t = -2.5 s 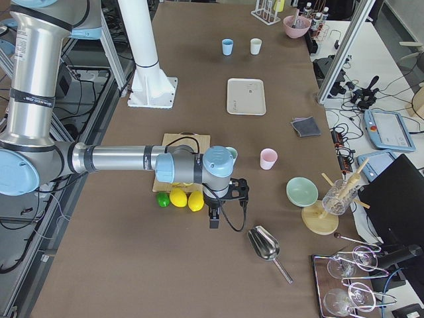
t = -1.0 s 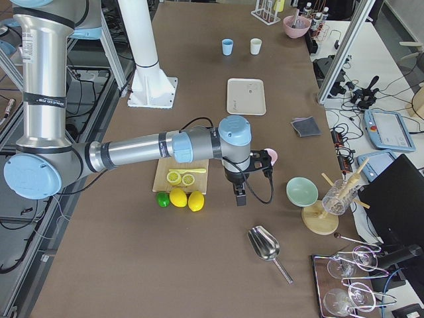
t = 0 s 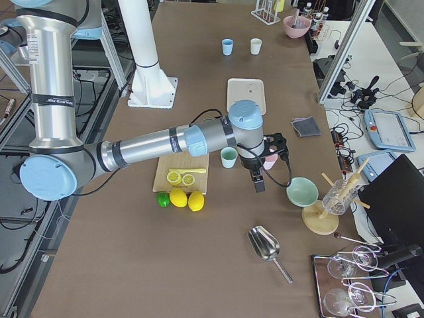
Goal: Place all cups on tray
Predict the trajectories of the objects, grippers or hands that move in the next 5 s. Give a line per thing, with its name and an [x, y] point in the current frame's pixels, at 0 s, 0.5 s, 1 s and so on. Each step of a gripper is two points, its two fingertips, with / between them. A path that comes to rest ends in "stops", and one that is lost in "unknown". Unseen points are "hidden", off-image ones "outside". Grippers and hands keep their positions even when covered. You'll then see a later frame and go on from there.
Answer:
white cup: [256, 46] [256, 46] [256, 46] [256, 46] [256, 47] [259, 50] [261, 54] [258, 65] [255, 76] [254, 81] [254, 81]
robot's left gripper: outside [259, 10]/[257, 14] [260, 25]/[258, 30] [260, 32]/[258, 38] [257, 38]/[254, 44] [259, 44]/[258, 44] [261, 54]/[261, 54] [257, 71]/[257, 71] [254, 76]/[253, 77] [260, 64]/[260, 70] [264, 29]/[263, 35]
robot's right gripper: [254, 168]/[260, 189] [262, 147]/[266, 164] [261, 142]/[265, 159] [261, 142]/[265, 159] [261, 143]/[265, 160] [260, 143]/[264, 160] [260, 144]/[263, 160] [260, 144]/[263, 161] [260, 145]/[264, 162] [261, 145]/[265, 161] [271, 146]/[275, 162]

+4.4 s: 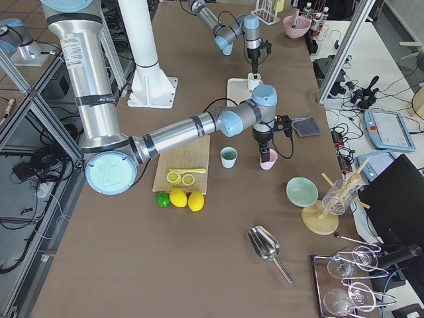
pink cup: [268, 159] [268, 159] [268, 159] [268, 159] [269, 157] [271, 148] [269, 127] [262, 109] [259, 102] stops
robot's left gripper: [257, 70]/[256, 75] [265, 38]/[265, 44] [261, 14]/[258, 20] [260, 11]/[257, 17] [261, 11]/[257, 17] [261, 11]/[257, 17] [261, 11]/[257, 17] [261, 11]/[257, 18] [261, 11]/[257, 18] [258, 16]/[256, 22] [246, 28]/[244, 34]
robot's right gripper: [260, 145]/[264, 161] [268, 146]/[272, 163] [274, 148]/[279, 164] [269, 154]/[273, 168] [269, 161]/[271, 168] [273, 154]/[273, 155] [271, 125]/[271, 125] [261, 104]/[261, 104] [260, 97]/[259, 104] [268, 91]/[267, 104] [273, 97]/[274, 110]

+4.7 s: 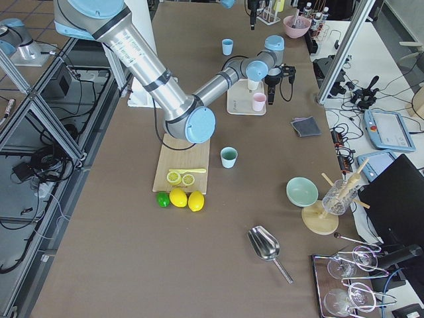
blue cup: [227, 47] [227, 47] [227, 47] [228, 48] [231, 50] [233, 52] [235, 56] [236, 66] [236, 75] [237, 80] [237, 80]
robot's left gripper: [255, 20]/[253, 27] [242, 30]/[240, 36] [235, 30]/[232, 36] [231, 34]/[228, 40] [229, 40]/[227, 42] [230, 44]/[230, 44] [238, 51]/[238, 52] [236, 69]/[236, 70] [238, 73]/[237, 74] [246, 63]/[245, 67] [260, 28]/[258, 33]
robot's right gripper: [271, 92]/[270, 104] [273, 100]/[274, 114] [273, 104]/[275, 119] [272, 109]/[274, 124] [268, 113]/[271, 128] [263, 130]/[267, 147] [253, 150]/[256, 167] [251, 151]/[254, 169] [250, 151]/[254, 169] [246, 147]/[249, 165] [236, 148]/[239, 165]

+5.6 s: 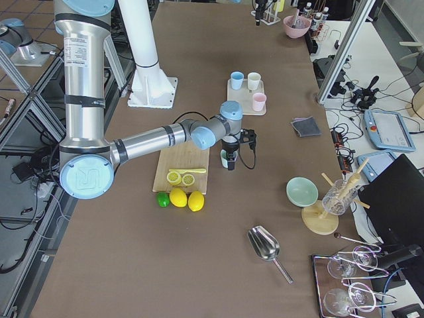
green cup: [229, 158] [229, 158] [229, 156] [235, 137] [239, 116] [238, 108] [237, 102] stops
robot's left gripper: [262, 16]/[258, 22] [262, 16]/[258, 22] [262, 16]/[258, 22] [262, 16]/[258, 22] [261, 16]/[258, 22] [261, 17]/[258, 23] [261, 17]/[257, 23] [259, 18]/[255, 23] [259, 12]/[256, 18] outside outside
robot's right gripper: [229, 153]/[231, 169] [229, 157]/[230, 172] [229, 161]/[230, 167] [236, 151]/[236, 152] [239, 120]/[239, 121] [237, 102]/[237, 102] [240, 92]/[239, 100] [250, 95]/[249, 107] [252, 125]/[254, 141] [247, 180]/[251, 200] [236, 200]/[240, 223]

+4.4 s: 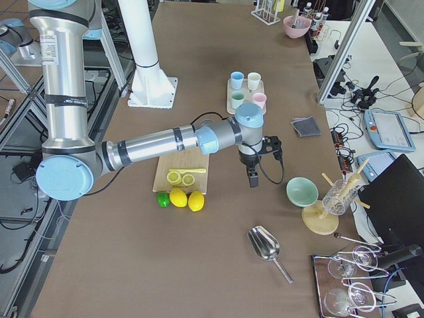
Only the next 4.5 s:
robot's left gripper: outside/[256, 1] outside outside outside outside stops
robot's right gripper: [249, 167]/[253, 186] [239, 198]/[243, 220] [234, 201]/[237, 224] [223, 201]/[224, 225] [220, 207]/[221, 231] [222, 204]/[223, 228] stops

